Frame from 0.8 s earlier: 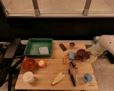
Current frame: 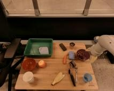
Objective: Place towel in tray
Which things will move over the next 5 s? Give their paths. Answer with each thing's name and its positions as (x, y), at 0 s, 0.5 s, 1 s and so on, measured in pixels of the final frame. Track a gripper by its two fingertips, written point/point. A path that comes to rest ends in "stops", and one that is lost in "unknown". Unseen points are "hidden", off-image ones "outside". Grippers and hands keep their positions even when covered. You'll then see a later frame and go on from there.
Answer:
robot's right gripper: (89, 63)/(85, 52) (89, 63)/(85, 52) (89, 62)/(85, 51) (80, 57)/(74, 48) (72, 55)/(65, 46) (72, 55)/(64, 46) (67, 50)/(58, 43) (56, 47)/(47, 41) (52, 47)/(42, 42) (50, 47)/(41, 43) (46, 48)/(36, 46)

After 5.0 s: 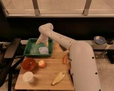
small pale gray towel: (44, 50) (44, 50) (44, 50) (44, 50) (44, 50) (44, 50) (43, 50) (43, 50) (42, 44) (43, 44) (43, 47)
robot's right gripper: (46, 48)/(36, 46) (45, 50)/(36, 48) (46, 52)/(37, 49) (46, 53)/(37, 50) (47, 54)/(38, 51) (46, 56)/(40, 54) (43, 55)/(43, 54) (43, 52)/(43, 51) (43, 45)/(42, 45) (44, 44)/(43, 44) (45, 49)/(42, 46)

